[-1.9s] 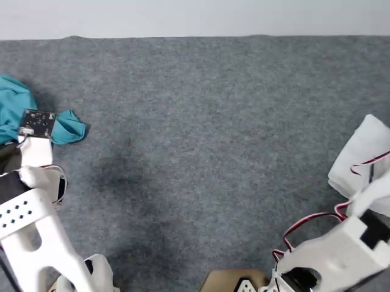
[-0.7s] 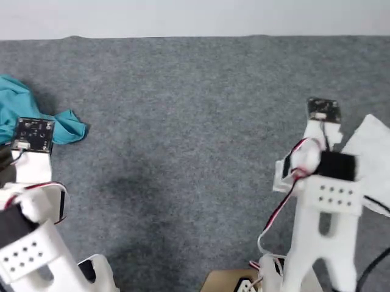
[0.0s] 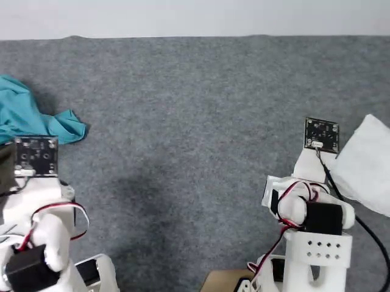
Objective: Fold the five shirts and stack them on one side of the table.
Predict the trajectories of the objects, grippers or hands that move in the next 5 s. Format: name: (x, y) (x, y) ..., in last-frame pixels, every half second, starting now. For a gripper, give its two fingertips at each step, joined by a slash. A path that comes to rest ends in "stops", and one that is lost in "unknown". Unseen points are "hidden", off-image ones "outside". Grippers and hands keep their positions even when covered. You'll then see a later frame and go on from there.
teal t-shirt: (27, 116) (27, 116) (27, 116) (27, 116) (31, 113) (52, 106) (174, 82) (183, 106) (146, 121) (133, 120) (118, 120)
left gripper: (50, 192)/(40, 193) (29, 159)/(12, 162) (38, 125)/(15, 128) (42, 119)/(31, 121) (50, 103)/(44, 104) (85, 61)/(79, 61) (189, 32)/(182, 29) (175, 43)/(168, 40) (117, 69)/(111, 68) (91, 83)/(85, 81) (64, 105)/(58, 101)
right gripper: (288, 197)/(296, 199) (288, 197)/(296, 199) (286, 200)/(294, 201) (286, 202)/(294, 204) (286, 203)/(294, 204) (286, 203)/(294, 204) (285, 207)/(292, 209) stops

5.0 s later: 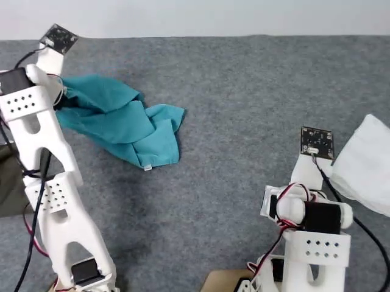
teal t-shirt: (118, 120) (113, 123) (109, 124) stops
left gripper: (64, 105)/(58, 101) (68, 122)/(54, 113) (61, 122)/(44, 113) (86, 135)/(70, 126) (89, 143)/(74, 135) (96, 147)/(80, 139) (116, 152)/(100, 145) (129, 155)/(113, 146) (132, 150)/(117, 139) (135, 139)/(120, 127) (134, 132)/(119, 120)
right gripper: (285, 206)/(292, 207) (280, 207)/(288, 208) (268, 193)/(277, 195) (263, 197)/(270, 195) (260, 212)/(268, 210) stops

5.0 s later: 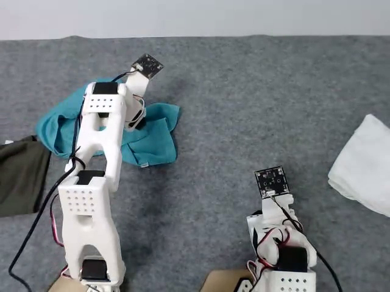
teal t-shirt: (109, 124) (109, 124) (109, 124) (109, 124) (109, 124) (109, 124) (109, 124) (109, 123) (108, 120) (124, 103) (126, 139)
left gripper: (134, 132)/(119, 119) (127, 129)/(120, 122) (122, 121)/(116, 116) (120, 118)/(113, 112) (123, 124)/(113, 115) (138, 140)/(122, 126) (141, 139)/(125, 125) (138, 137)/(130, 128) (133, 120)/(128, 115) (125, 94)/(119, 89) (108, 158)/(102, 154)

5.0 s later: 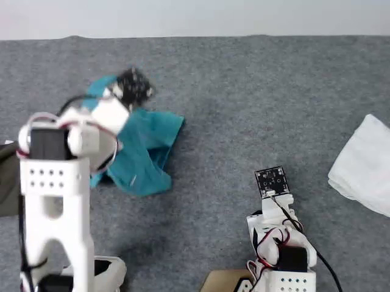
teal t-shirt: (126, 141) (122, 147) (118, 153) (115, 157) (114, 158) (113, 158) (113, 158) (113, 158) (113, 158) (114, 156) (119, 150)
left gripper: (107, 163)/(101, 158) (98, 176)/(91, 171) (88, 188)/(81, 184) (79, 196)/(70, 192) (68, 197)/(56, 192) (27, 222)/(15, 222) (15, 234)/(3, 240) (15, 236)/(2, 242) (15, 236)/(2, 242) (17, 234)/(4, 240) (29, 226)/(12, 230)
right gripper: (260, 212)/(268, 210) (261, 206)/(268, 205) (261, 200)/(269, 199) (264, 188)/(272, 186) (268, 166)/(276, 163) (220, 164)/(229, 157) (167, 192)/(174, 181) (134, 219)/(139, 205) (127, 218)/(132, 206) (132, 202)/(136, 196) (173, 170)/(177, 164)

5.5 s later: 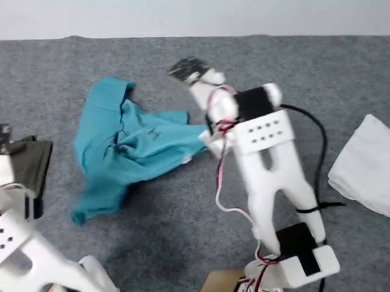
teal t-shirt: (125, 145) (141, 148) (157, 150) (166, 152) (166, 152) (166, 151) (172, 142) (174, 132) (159, 137) (157, 168) (156, 188)
left gripper: (40, 218)/(19, 219) (71, 225)/(51, 219) (102, 232)/(83, 219) (122, 236)/(104, 219) (127, 237)/(108, 218) (123, 230)/(112, 219) (111, 186)/(105, 181) (90, 128)/(83, 123) (22, 74)/(16, 71) outside outside
right gripper: (213, 137)/(218, 132) (234, 135)/(239, 131) (255, 134)/(261, 129) (268, 133)/(274, 128) (268, 133)/(274, 128) (268, 133)/(274, 128) (280, 129)/(286, 125) (283, 123)/(291, 120) (313, 116)/(325, 115) (347, 138)/(364, 139) (352, 154)/(370, 157)

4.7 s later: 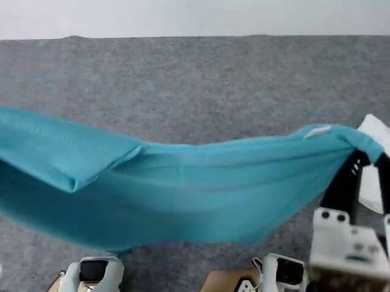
teal t-shirt: (158, 182) (163, 181) (180, 163) (184, 153) (187, 135) (186, 131) (184, 152) (186, 161) (185, 165) (185, 168) (185, 170)
left gripper: outside outside (69, 46)/(62, 42) (95, 46)/(89, 41) (103, 25)/(97, 20) (110, 33)/(104, 28) (118, 93)/(114, 88) (117, 151)/(115, 145) (115, 188)/(113, 181) (113, 215)/(112, 206) (114, 225)/(114, 209)
right gripper: (361, 150)/(379, 152) (335, 140)/(350, 141) (291, 105)/(299, 103) (283, 82)/(290, 80) (280, 61)/(287, 59) (279, 69)/(285, 66) (280, 122)/(286, 118) (288, 157)/(293, 152) (293, 167)/(298, 162) (291, 172)/(297, 166) (289, 175)/(300, 165)

